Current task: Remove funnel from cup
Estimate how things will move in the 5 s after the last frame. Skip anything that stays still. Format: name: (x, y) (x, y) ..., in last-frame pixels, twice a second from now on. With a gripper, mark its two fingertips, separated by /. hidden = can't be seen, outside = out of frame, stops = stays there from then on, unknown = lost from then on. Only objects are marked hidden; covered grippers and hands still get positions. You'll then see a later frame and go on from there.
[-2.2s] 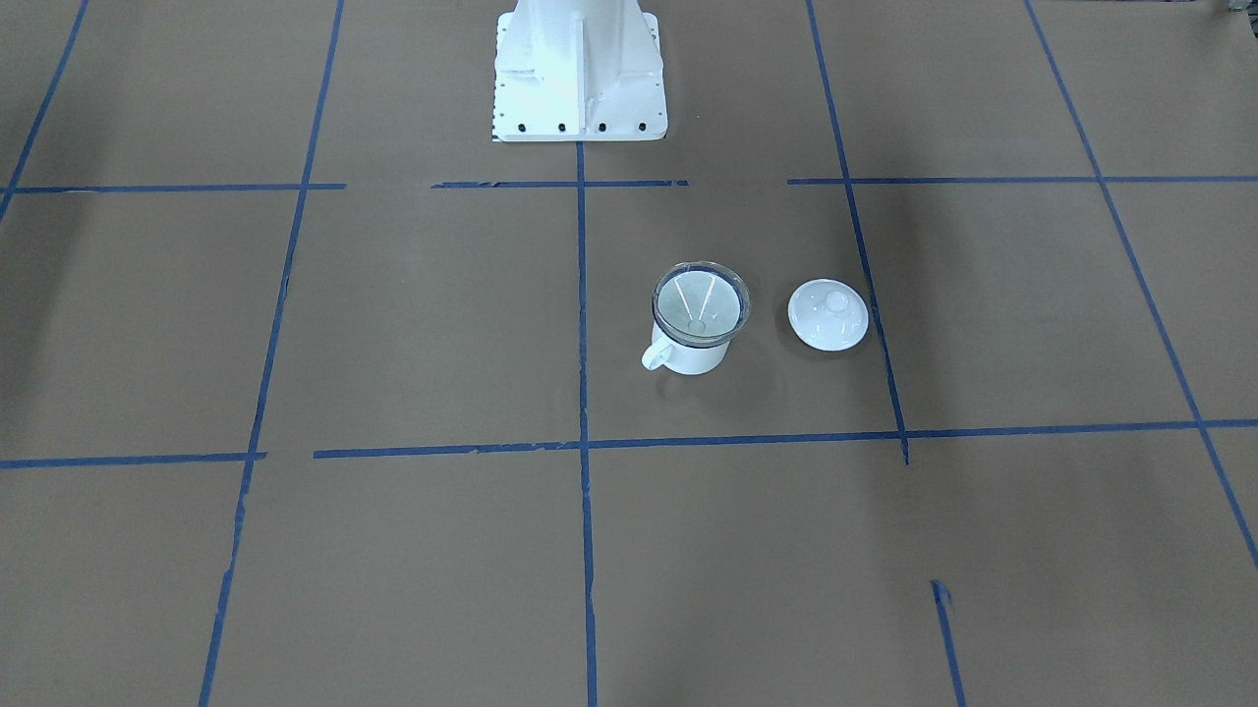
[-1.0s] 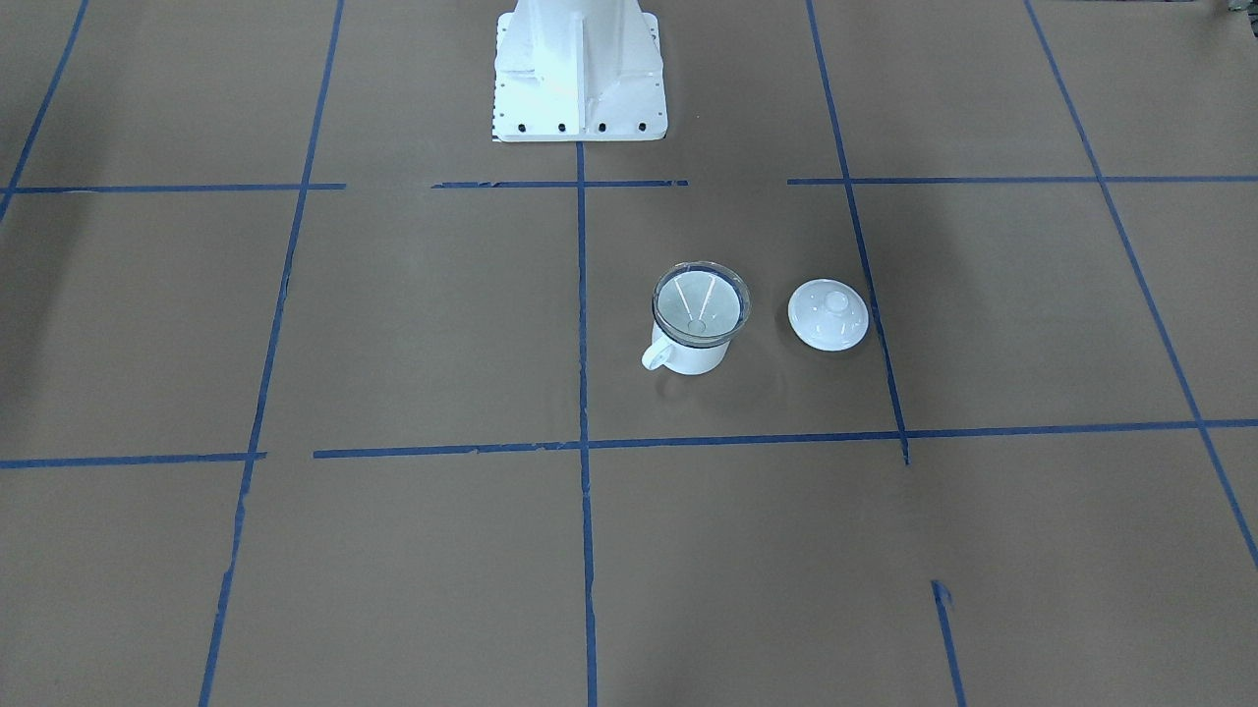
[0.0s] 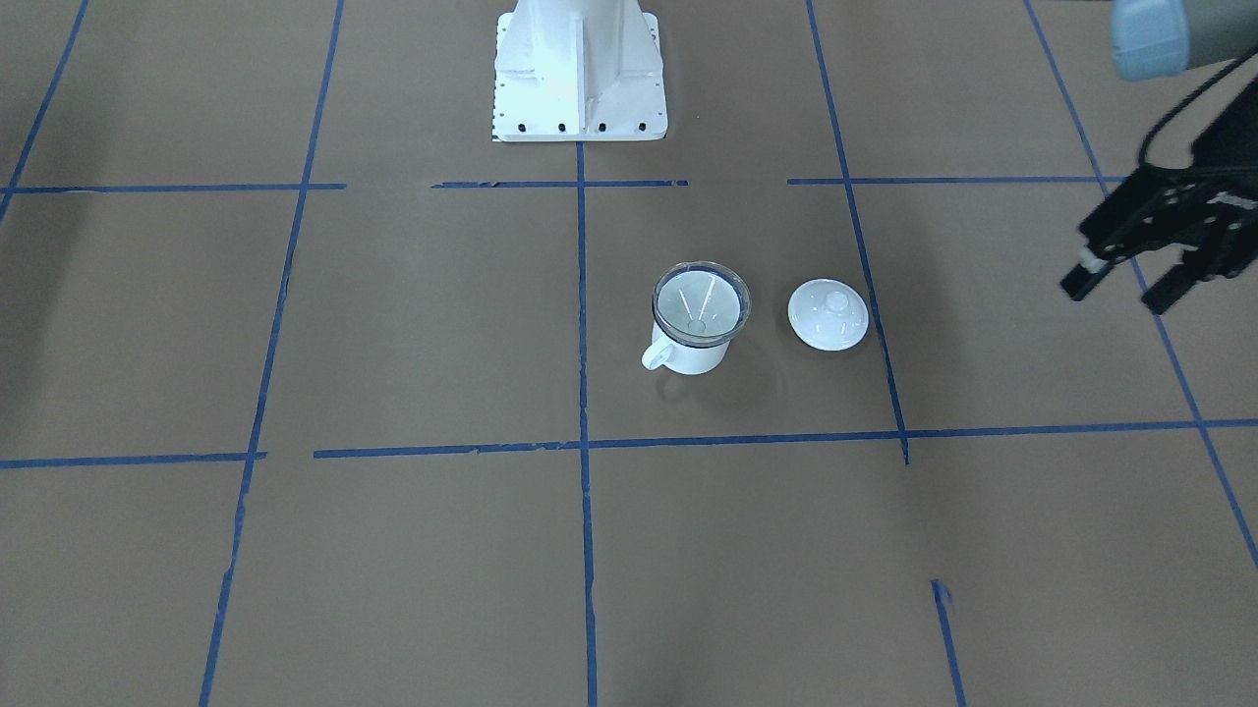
clear plastic funnel: (700, 308) (700, 308) (700, 308) (700, 308) (700, 308) (700, 308) (700, 307) (699, 299) (698, 292) (735, 331) (776, 375)
robot's left gripper: (1149, 311)/(1072, 298) (864, 330)/(804, 347) (744, 318)/(683, 346) (693, 321)/(637, 352) (685, 337)/(651, 356) (684, 325)/(654, 341) (676, 312)/(652, 327) (669, 313)/(656, 322) (659, 304)/(657, 305) (676, 239)/(673, 240) (747, 317)/(745, 319)

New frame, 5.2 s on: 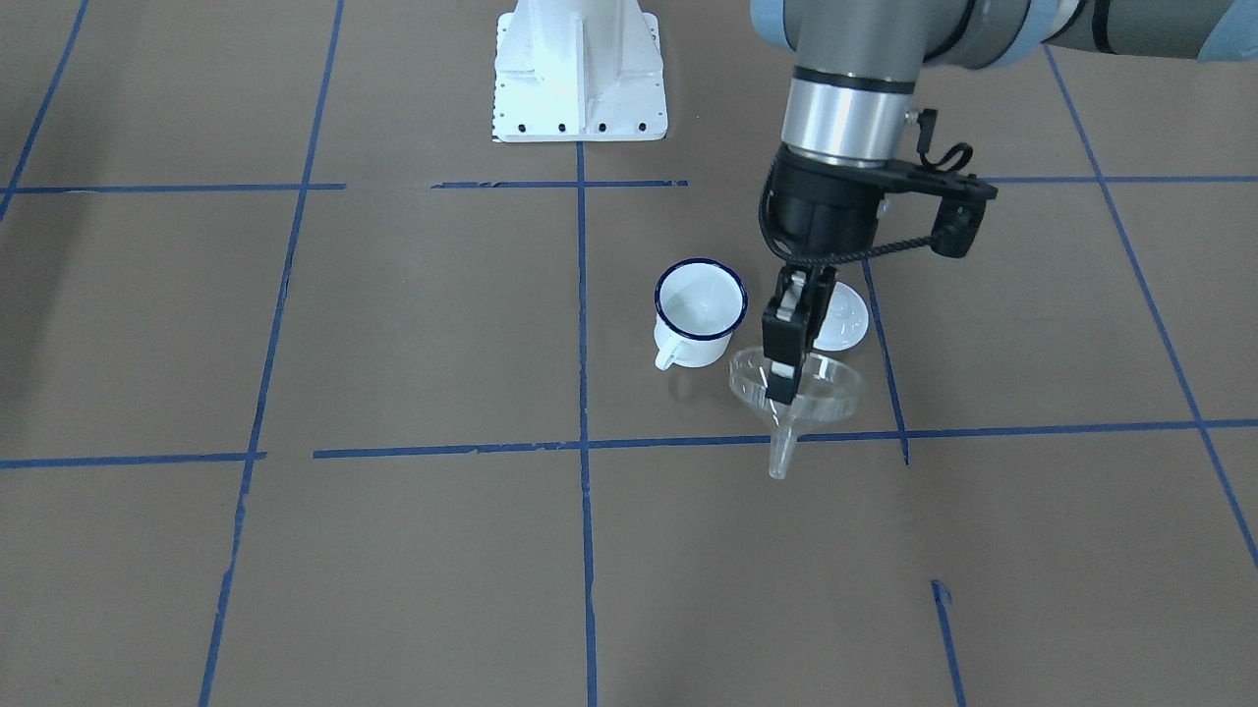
clear plastic funnel: (794, 395) (824, 461) (854, 527) (872, 568) stops
robot's left gripper: (782, 403)/(781, 405) (870, 572)/(870, 574) (880, 580)/(880, 582) (874, 573)/(874, 583) (863, 537)/(848, 570) (897, 392)/(836, 404) (954, 311)/(875, 305) (894, 307)/(823, 304) (868, 308)/(805, 305) (857, 299)/(796, 296) (857, 292)/(795, 292)

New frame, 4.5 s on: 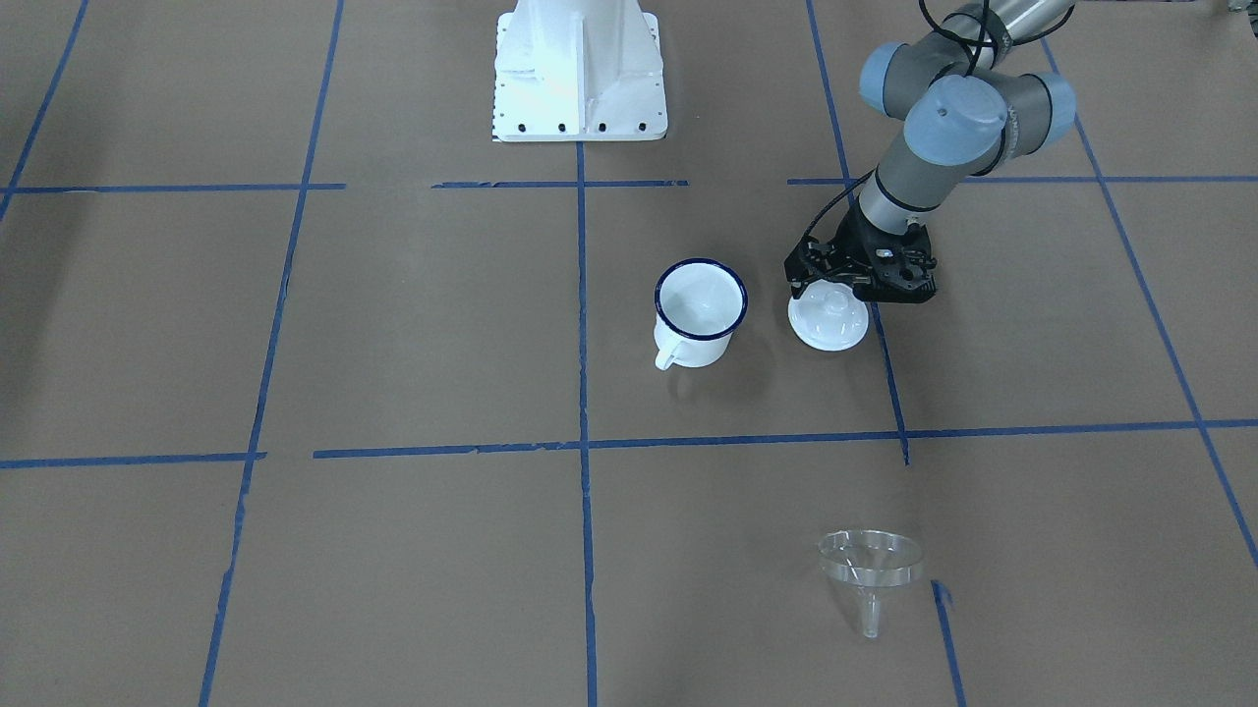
white round lid: (828, 314) (828, 314) (828, 314) (828, 314) (828, 314) (828, 314) (828, 316) (829, 317) (823, 317) (789, 311) (754, 305)
robot's left gripper: (857, 299)/(796, 296) (857, 292)/(795, 292) (863, 300)/(802, 302) (857, 302)/(797, 304) (852, 302)/(796, 304) (855, 303)/(799, 305) (856, 304)/(801, 306) (849, 307)/(810, 308) (848, 309)/(824, 310) (833, 280)/(805, 284) (772, 272)/(742, 279)

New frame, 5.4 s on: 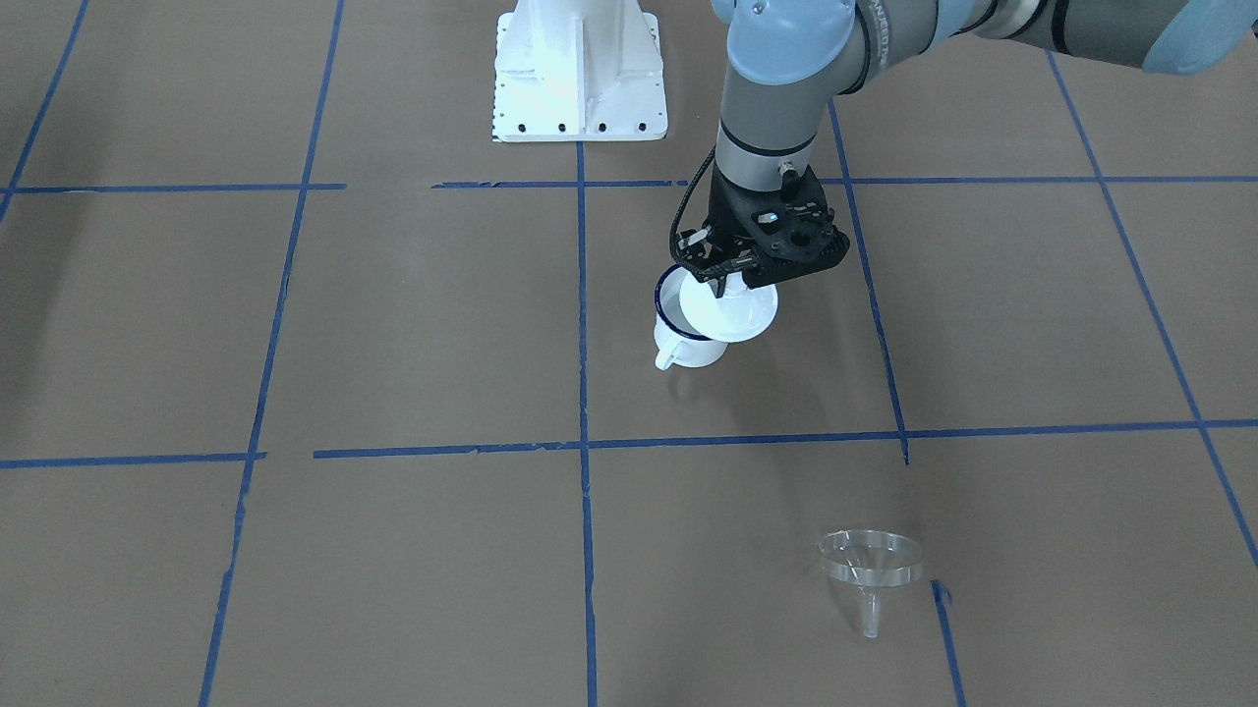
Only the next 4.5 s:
white round lid: (729, 300) (722, 297) (714, 294) (709, 293) stops
robot's left gripper: (745, 284)/(717, 292) (726, 281)/(698, 287) (725, 279)/(697, 285) (724, 279)/(697, 284) (717, 278)/(691, 284) (722, 278)/(691, 285) (748, 265)/(680, 276) (989, 309)/(897, 302) outside outside

